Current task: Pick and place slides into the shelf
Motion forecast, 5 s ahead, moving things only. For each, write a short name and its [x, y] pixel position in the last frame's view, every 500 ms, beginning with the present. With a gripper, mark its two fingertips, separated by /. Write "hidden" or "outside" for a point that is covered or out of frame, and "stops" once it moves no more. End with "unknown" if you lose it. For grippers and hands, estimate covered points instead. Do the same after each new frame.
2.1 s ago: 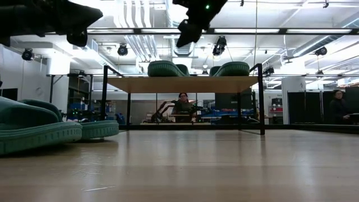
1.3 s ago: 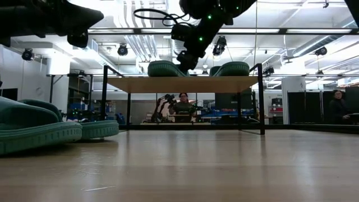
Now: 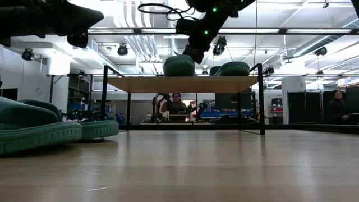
green slide sandal: [179, 67] [190, 66] [192, 67] [194, 66] [196, 67] stops
robot's right gripper: [187, 63]/[187, 63] [195, 64]/[195, 64] [197, 66]/[197, 66] [198, 63]/[198, 63] [200, 64]/[200, 64] [198, 65]/[200, 62] [190, 44]/[192, 43] [185, 57]/[185, 52] [191, 65]/[191, 60] [192, 65]/[192, 63] [194, 63]/[194, 62]

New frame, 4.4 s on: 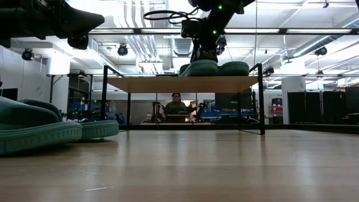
robot's left gripper: [103, 19]/[102, 18] [103, 19]/[102, 18] [103, 19]/[102, 18] [103, 19]/[102, 18] [103, 19]/[102, 18] [103, 19]/[102, 18] [103, 19]/[102, 18] [103, 19]/[102, 18] [104, 20]/[103, 19] [109, 33]/[105, 26] [108, 40]/[104, 24]
robot's right gripper: [192, 66]/[192, 62] [192, 64]/[192, 64] [194, 62]/[194, 62] [194, 62]/[194, 62] [193, 63]/[193, 62] [194, 63]/[194, 59] [179, 6]/[180, 9] [208, 9]/[207, 11] [237, 17]/[235, 19] [237, 22]/[236, 23] [237, 18]/[236, 20]

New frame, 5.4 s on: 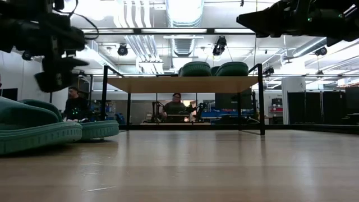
green slide sandal: [56, 122] [56, 122] [56, 122] [56, 122] [56, 122] [56, 122] [56, 122] [56, 122] [51, 122] [46, 120] [44, 102]
green slide sandal with red logo: [25, 127] [25, 127] [25, 127] [25, 127] [25, 127] [25, 127] [25, 127] [25, 127] [25, 127] [25, 126] [18, 119]
robot's left gripper: [86, 61]/[85, 43] [52, 79]/[57, 66] [27, 99]/[35, 90] [21, 98]/[28, 87] [81, 80]/[87, 67] [82, 83]/[90, 78] [47, 97]/[52, 99] [39, 102]/[44, 106] [41, 105]/[48, 109] [24, 107]/[26, 110] [28, 89]/[28, 89]

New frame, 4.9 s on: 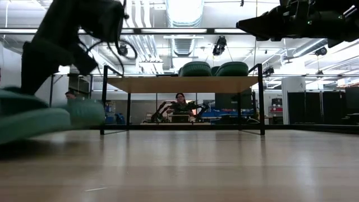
green slide sandal: [43, 109] [49, 76] [55, 65] [75, 60] [96, 54] [113, 48] [126, 42] [136, 39] [150, 35] [160, 21] [170, 6]
green slide sandal with red logo: [18, 117] [19, 127] stops
robot's left gripper: [24, 97]/[24, 97] [45, 69]/[45, 69] [57, 63]/[57, 63] [84, 54]/[84, 54] [94, 57]/[94, 57] [110, 52]/[110, 52] [121, 48]/[121, 48] [126, 44]/[126, 44] [132, 27]/[132, 24] outside outside
robot's right gripper: [237, 25]/[235, 25] [247, 11]/[243, 11] outside [170, 5]/outside [151, 3]/outside [149, 1]/outside [144, 3]/outside [139, 3]/[136, 0] outside outside outside

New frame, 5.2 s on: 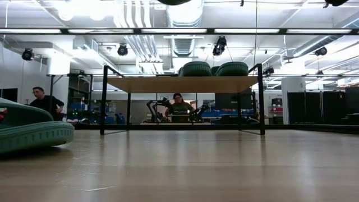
green slide sandal: [174, 1] hidden hidden hidden hidden [168, 1] [162, 5] [157, 10] [155, 21] [152, 32] [154, 35]
robot's left gripper: outside outside outside outside outside outside outside [139, 14]/[140, 15] [139, 26]/[140, 27] [142, 38]/[143, 39] [142, 35]/[143, 36]

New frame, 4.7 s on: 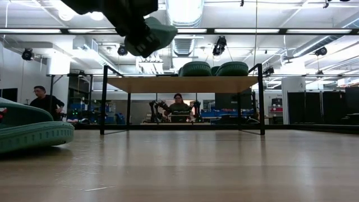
green slide sandal: [151, 36] [156, 34] [160, 31] [165, 29] [164, 26] [161, 23] [154, 20] stops
robot's left gripper: [142, 39]/[143, 39] [147, 33]/[148, 34] [150, 32]/[150, 33] [149, 30]/[150, 31] [148, 30]/[149, 31] [134, 9]/[141, 18] outside outside outside outside outside
robot's right gripper: outside [213, 6]/outside [191, 24]/[189, 11] [190, 35]/[187, 23] [189, 33]/[188, 30] [186, 35]/[185, 32] [175, 28]/[175, 25] [174, 31]/[174, 29] [173, 27]/[173, 25] [173, 30]/[173, 27] [174, 32]/[174, 30]

